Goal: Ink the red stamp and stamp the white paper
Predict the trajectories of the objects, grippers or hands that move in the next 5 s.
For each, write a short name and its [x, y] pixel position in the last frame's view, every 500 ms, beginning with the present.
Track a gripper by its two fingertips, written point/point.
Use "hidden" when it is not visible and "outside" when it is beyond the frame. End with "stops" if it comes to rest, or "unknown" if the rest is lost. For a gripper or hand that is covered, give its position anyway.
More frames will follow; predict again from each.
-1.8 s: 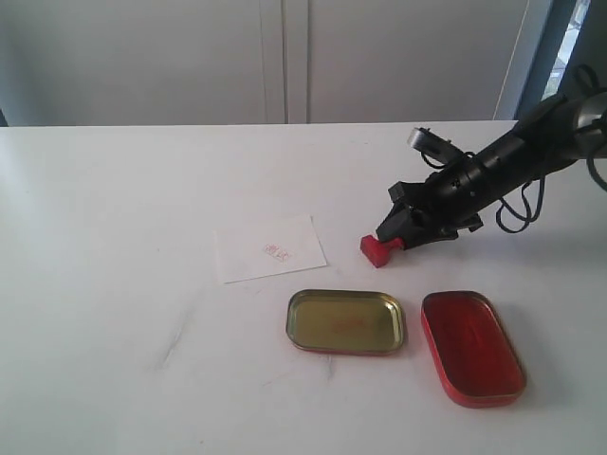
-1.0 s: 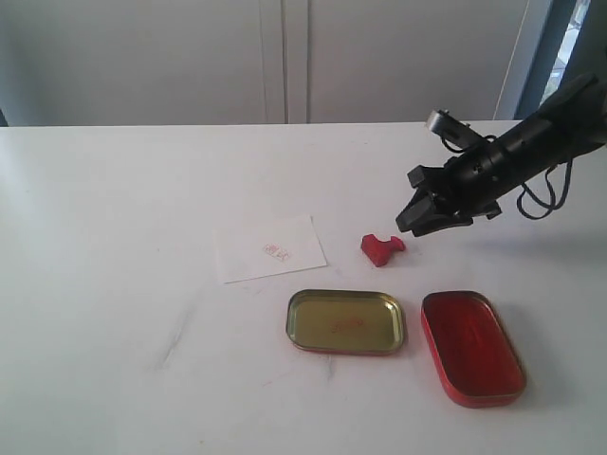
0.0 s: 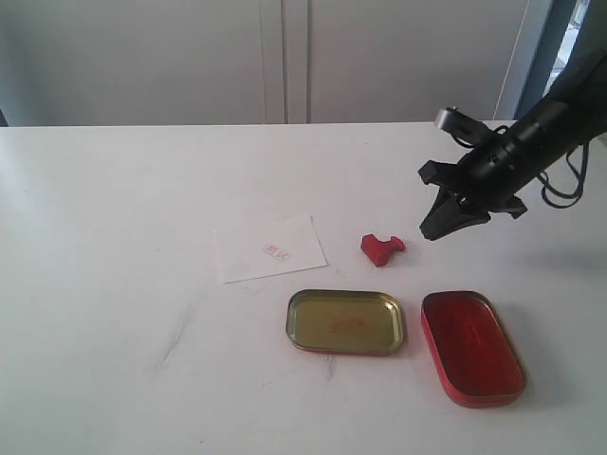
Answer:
robot's right gripper: [422, 237]/[422, 237] [449, 242]/[449, 242] [486, 237]/[486, 237] [502, 241]/[502, 241] [559, 227]/[559, 227] [590, 248]/[590, 248] outside outside outside outside outside

